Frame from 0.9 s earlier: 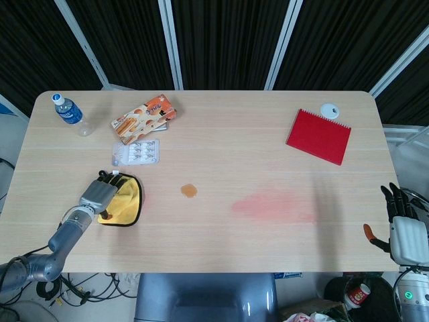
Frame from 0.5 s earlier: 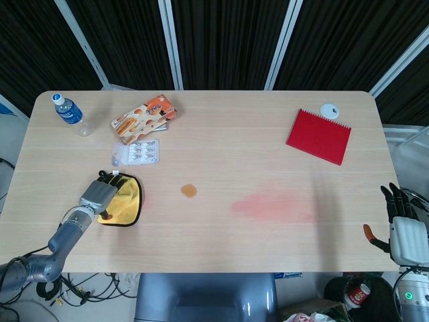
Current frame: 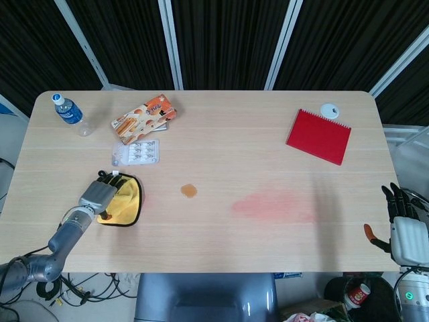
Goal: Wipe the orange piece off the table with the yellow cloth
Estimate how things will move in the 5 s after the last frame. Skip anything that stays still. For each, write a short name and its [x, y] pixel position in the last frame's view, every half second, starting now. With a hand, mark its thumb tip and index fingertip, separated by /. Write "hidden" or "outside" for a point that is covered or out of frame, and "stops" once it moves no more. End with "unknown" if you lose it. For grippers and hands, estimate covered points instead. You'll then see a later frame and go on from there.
yellow cloth with black trim: [121, 200] [121, 201] [133, 195] [162, 189] [197, 199] [202, 198] [188, 190] [157, 180] [151, 176] [185, 187] [199, 188]
left robot hand: [110, 217]/[126, 180] [110, 216]/[124, 184] [122, 207]/[132, 185] [150, 201]/[160, 181] [185, 208]/[196, 190] [191, 207]/[203, 189] [177, 200]/[189, 181] [147, 191]/[158, 173] [141, 188]/[151, 169] [175, 198]/[187, 180] [190, 198]/[202, 180]

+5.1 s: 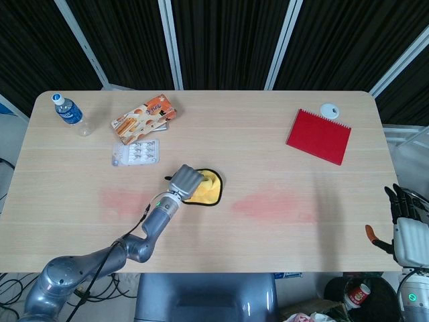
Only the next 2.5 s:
yellow cloth with black trim: [200, 187] [171, 173] [147, 166] [120, 152] [104, 158] [112, 174]
left robot hand: [190, 197]/[202, 179] [161, 184]/[173, 165] [137, 178]/[147, 158] [109, 166]/[115, 144] [93, 172]/[99, 148] [96, 182]/[99, 139]

